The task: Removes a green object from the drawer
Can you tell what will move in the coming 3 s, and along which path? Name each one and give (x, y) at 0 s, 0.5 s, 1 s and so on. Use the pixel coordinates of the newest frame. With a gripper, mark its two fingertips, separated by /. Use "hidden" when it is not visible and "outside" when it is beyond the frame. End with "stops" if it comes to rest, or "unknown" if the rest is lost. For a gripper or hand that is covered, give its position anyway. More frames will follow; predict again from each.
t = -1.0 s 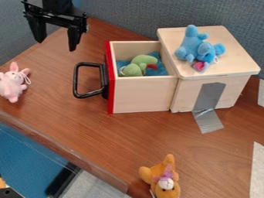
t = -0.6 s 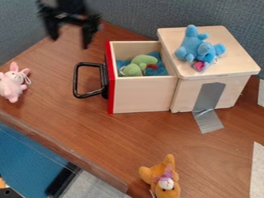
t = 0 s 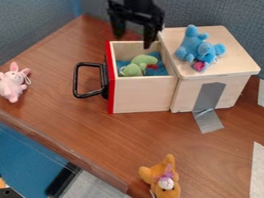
green plush toy: (138, 66) (138, 66) (136, 67) (131, 52) (92, 67) (67, 112) (69, 125)
black robot gripper: (118, 39)/(146, 49) (128, 59)/(153, 69) (125, 69)/(144, 76) (123, 51)/(139, 56) (87, 62)/(103, 70) (62, 109)/(74, 117) (63, 120)/(78, 130)

